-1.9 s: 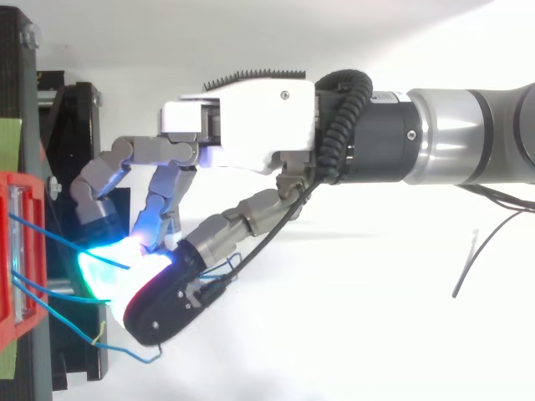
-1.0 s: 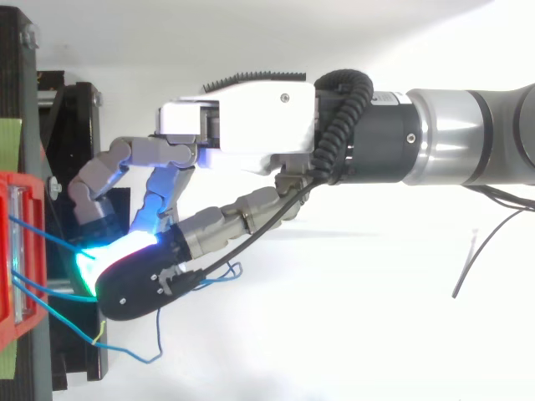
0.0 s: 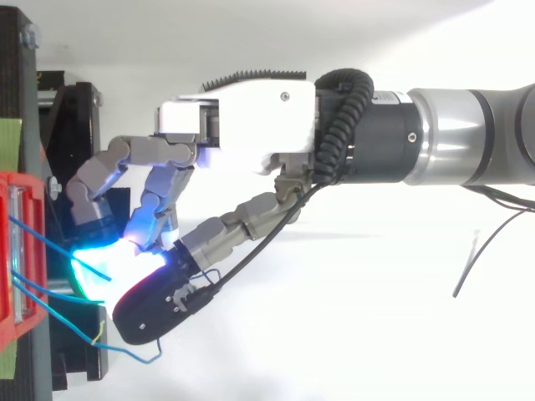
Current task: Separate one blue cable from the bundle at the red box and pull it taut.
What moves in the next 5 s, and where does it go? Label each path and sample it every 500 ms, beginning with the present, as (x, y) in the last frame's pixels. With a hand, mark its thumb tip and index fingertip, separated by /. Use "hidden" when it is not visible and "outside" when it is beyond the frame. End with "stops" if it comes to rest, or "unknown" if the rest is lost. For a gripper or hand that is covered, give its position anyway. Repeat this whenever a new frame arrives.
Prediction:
blue cable: (115, 276) (124, 290) (127, 290) (125, 273) (132, 264) (139, 255) (145, 250) (146, 251) stops
five-fingered robot hand: (115, 317)/(94, 297) (109, 321)/(87, 305) (112, 320)/(90, 306) (130, 314)/(109, 297) (150, 308)/(129, 289) (170, 302)/(150, 281) (182, 300)/(163, 281) (183, 304)/(165, 292) (185, 305)/(164, 298) (182, 300)/(161, 303) (182, 299)/(161, 307)

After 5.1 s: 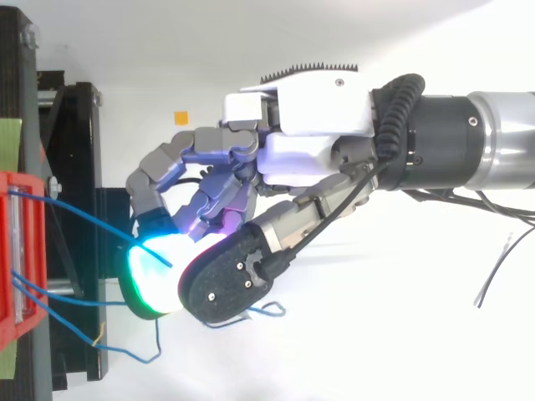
blue cable: (150, 251) (155, 256) (154, 253) (151, 247) (158, 250) (165, 254) (163, 251) (162, 248) (161, 246) (163, 246) (167, 251)
five-fingered robot hand: (182, 299)/(161, 307) (185, 301)/(164, 310) (184, 298)/(163, 307) (183, 294)/(162, 302) (183, 291)/(162, 299) (181, 288)/(162, 296) (179, 285)/(160, 290) (176, 282)/(159, 284) (175, 279)/(159, 278) (179, 278)/(164, 273) (194, 283)/(180, 274)

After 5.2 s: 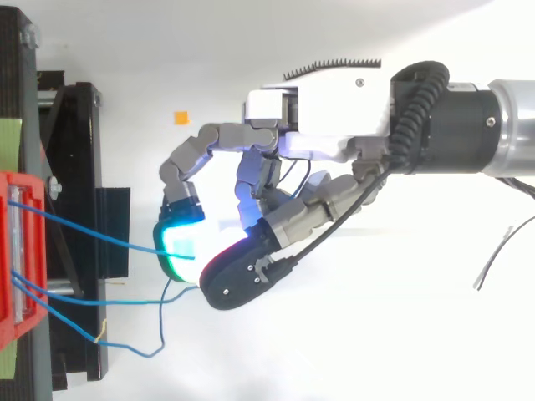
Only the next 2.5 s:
blue cable: (169, 253) (186, 250) (192, 234) stops
five-fingered robot hand: (200, 285)/(186, 275) (242, 286)/(229, 275) (252, 268)/(239, 259) stops

